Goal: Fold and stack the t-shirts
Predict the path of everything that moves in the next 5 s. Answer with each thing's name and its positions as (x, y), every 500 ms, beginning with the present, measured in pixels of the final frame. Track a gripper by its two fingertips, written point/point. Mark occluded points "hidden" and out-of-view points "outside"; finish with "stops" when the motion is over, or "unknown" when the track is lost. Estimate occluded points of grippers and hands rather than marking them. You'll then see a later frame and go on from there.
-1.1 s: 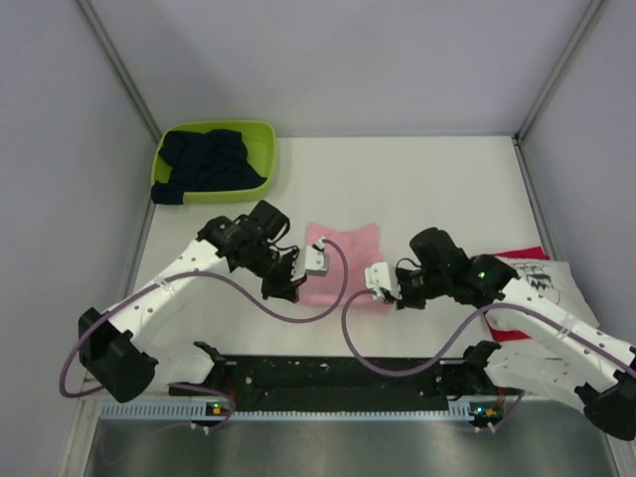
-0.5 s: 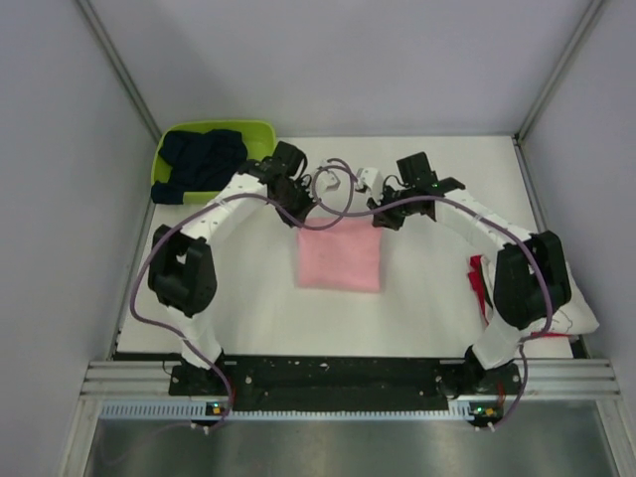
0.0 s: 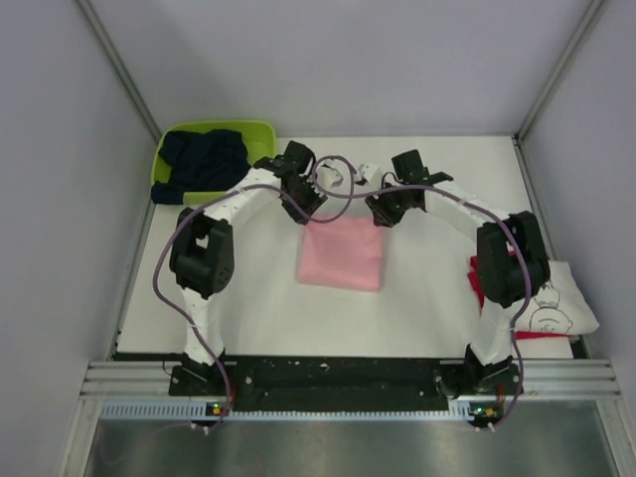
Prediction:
pink t-shirt: (341, 253) (341, 251) (341, 253) (341, 251) (341, 252) (351, 253) (409, 260) (470, 273) (497, 273) (507, 279) (508, 282)
robot's left gripper: (302, 217)/(307, 223) (306, 203)/(306, 203) (319, 220)/(319, 220) (302, 206)/(312, 211) (307, 241)/(309, 242) (296, 244)/(306, 249) (275, 205)/(292, 215) (275, 208)/(292, 219) (275, 208)/(294, 219) (279, 205)/(298, 218) (280, 201)/(300, 214)
robot's right gripper: (375, 223)/(378, 219) (382, 204)/(385, 203) (369, 226)/(370, 226) (372, 212)/(387, 212) (366, 251)/(380, 255) (373, 257)/(374, 257) (439, 258)/(440, 258) (494, 260)/(495, 259) (529, 249)/(530, 249) (552, 269)/(553, 268) (560, 277)/(600, 259)

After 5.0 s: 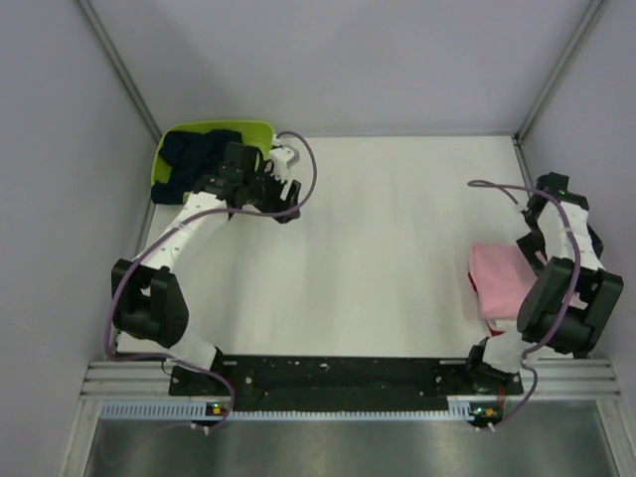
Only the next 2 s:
pink t-shirt: (508, 282) (508, 282) (526, 284) stops
robot's left gripper: (280, 201)/(299, 214) (267, 203)/(291, 221) (234, 229)/(265, 239) (226, 226)/(258, 230) (228, 225)/(259, 230)
robot's right gripper: (557, 280)/(596, 262) (485, 186)/(527, 169) (429, 210)/(464, 200) (433, 231)/(468, 225) (434, 230)/(469, 224)

